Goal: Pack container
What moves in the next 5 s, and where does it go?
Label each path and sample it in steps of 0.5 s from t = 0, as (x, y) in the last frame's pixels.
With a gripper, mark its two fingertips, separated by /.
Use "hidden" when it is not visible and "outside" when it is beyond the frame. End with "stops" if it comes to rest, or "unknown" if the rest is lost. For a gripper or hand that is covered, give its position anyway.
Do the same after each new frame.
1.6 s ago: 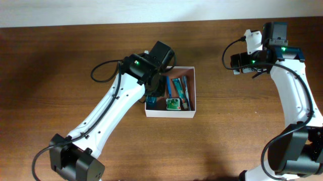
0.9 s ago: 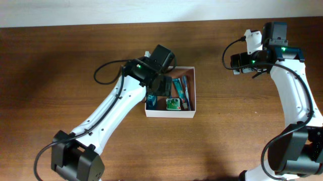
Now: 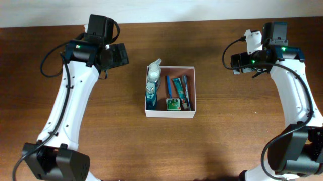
robot's left gripper: (94, 64)/(120, 57) (94, 64)/(120, 57) (94, 64)/(120, 57) (94, 65)/(120, 58) (81, 103)/(110, 95) (88, 123)/(112, 116) (82, 118)/(106, 111) (79, 120)/(105, 115) (70, 119)/(97, 113) stops

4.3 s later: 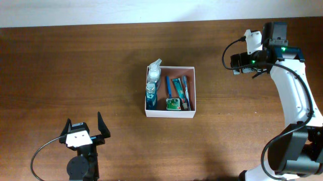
robot's right gripper: (232, 64)/(255, 59) (232, 64)/(255, 59) (232, 64)/(255, 59) (245, 52)/(275, 45) (261, 82)/(306, 70) (242, 109)/(278, 100) (226, 108)/(257, 98) (222, 109)/(252, 100) (219, 113)/(245, 104) stops

